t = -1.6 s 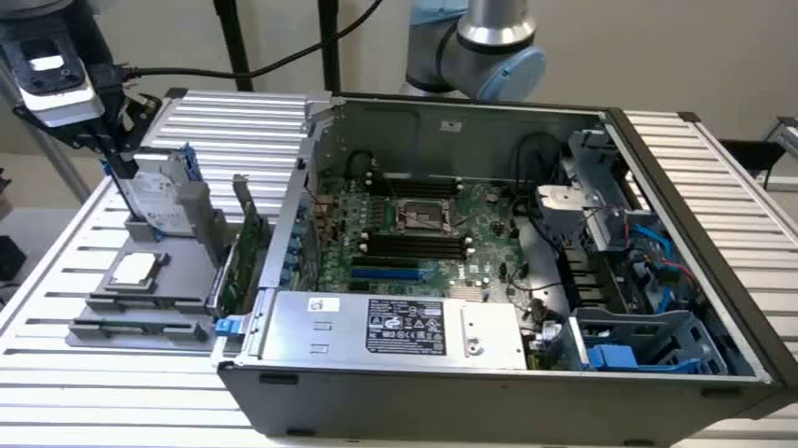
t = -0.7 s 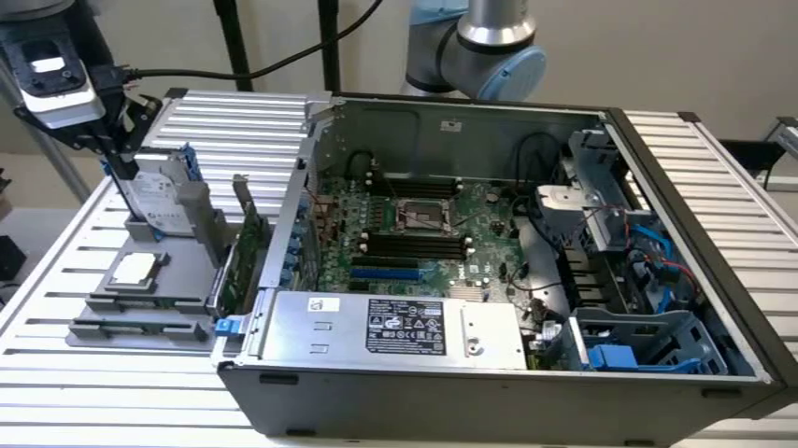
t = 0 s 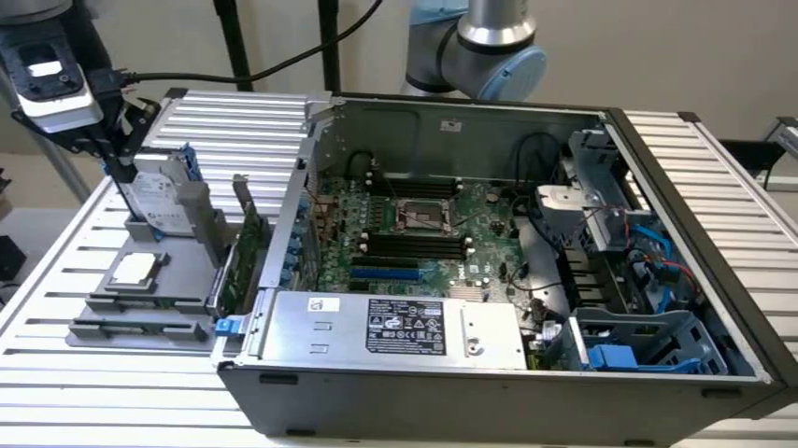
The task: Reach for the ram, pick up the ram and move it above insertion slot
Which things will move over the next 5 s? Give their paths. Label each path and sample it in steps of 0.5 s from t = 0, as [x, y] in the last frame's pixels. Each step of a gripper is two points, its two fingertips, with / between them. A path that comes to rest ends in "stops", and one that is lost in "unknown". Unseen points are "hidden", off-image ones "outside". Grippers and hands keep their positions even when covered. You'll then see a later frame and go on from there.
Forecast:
gripper: [130, 177]/[130, 177] [123, 190]/[123, 190] [115, 206]/[115, 206] [107, 223]/[106, 223] [98, 239]/[98, 239] [95, 247]/[94, 247] stops

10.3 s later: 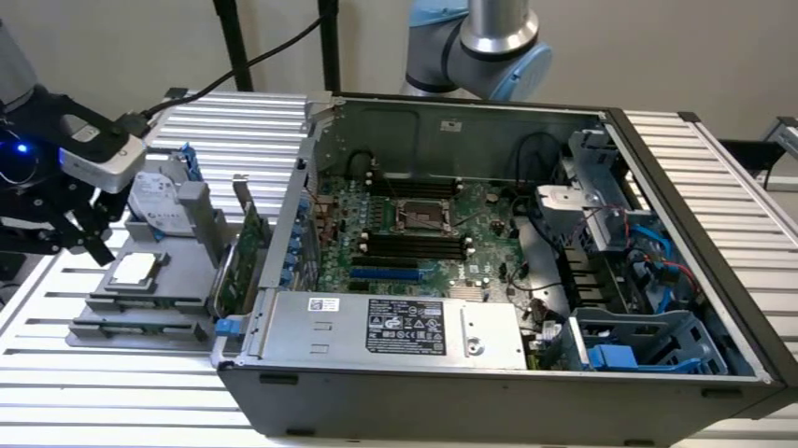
gripper: [104, 258]/[104, 258] [106, 260]/[105, 260] [107, 262]/[107, 262] [108, 263]/[108, 264] [109, 265]/[109, 265] [111, 266]/[110, 267] [112, 268]/[111, 269] [113, 271]/[113, 271] [115, 273]/[115, 273] stops

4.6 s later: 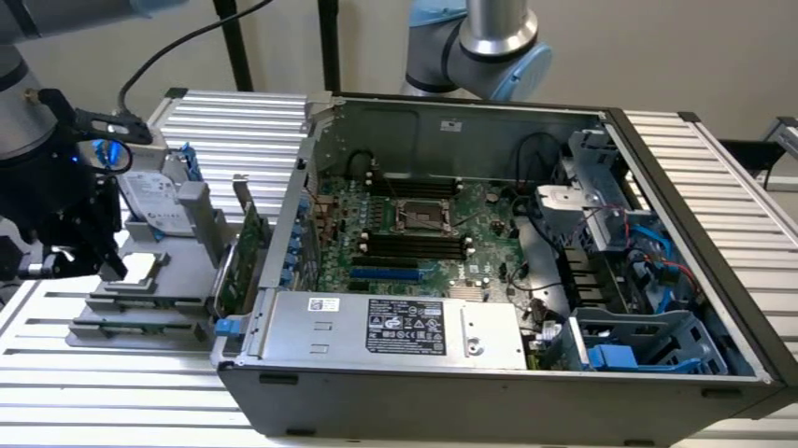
gripper: [115, 276]/[115, 276] [114, 279]/[114, 280] [117, 274]/[110, 290] [120, 280]/[112, 296] [121, 290]/[114, 306] [125, 297]/[118, 314] [129, 302]/[122, 319] [133, 306]/[125, 323] [136, 310]/[128, 327] [138, 313]/[130, 330] [140, 315]/[132, 331]

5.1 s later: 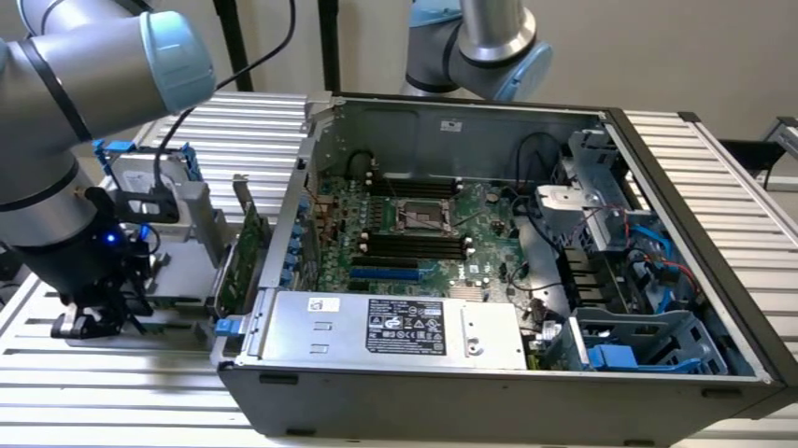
green RAM stick: [138, 329] [138, 329] [138, 329] [138, 329] [138, 329] [136, 326] [133, 323] [130, 321] [128, 318] [122, 311] [113, 299]
gripper: [141, 316]/[132, 332] [143, 319]/[135, 334] [143, 320]/[135, 336] [142, 325]/[138, 333] [141, 327]/[139, 330] [141, 327]/[139, 330] [141, 327]/[139, 330] [139, 326]/[138, 329] [137, 322]/[135, 325] [129, 312]/[128, 315] [121, 301]/[120, 304]

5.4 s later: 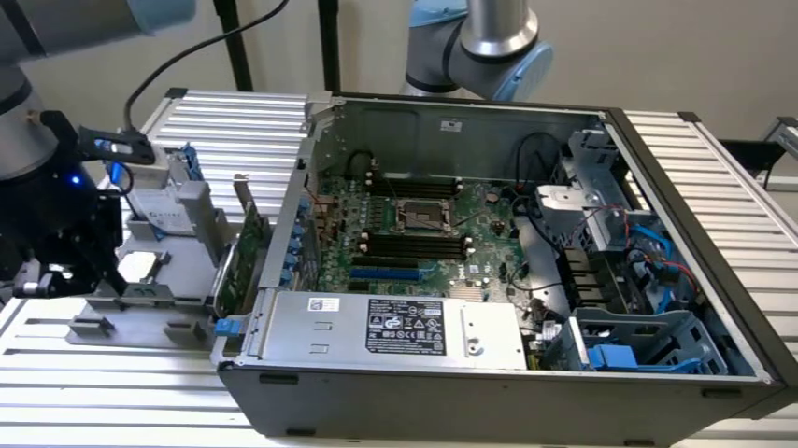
green RAM stick: [106, 290] [102, 277] [103, 263] [111, 250] [121, 234] [133, 217] [151, 203] [173, 194] [200, 192] [229, 191] [259, 189]
gripper: [116, 291]/[114, 294] [111, 278]/[109, 282] [111, 265]/[110, 268] [117, 250]/[116, 253] [131, 235]/[129, 238] [146, 218]/[144, 221] [164, 202]/[162, 205] [186, 193]/[185, 196] [214, 191]/[212, 195] [242, 191]/[241, 195] [270, 190]/[269, 193]

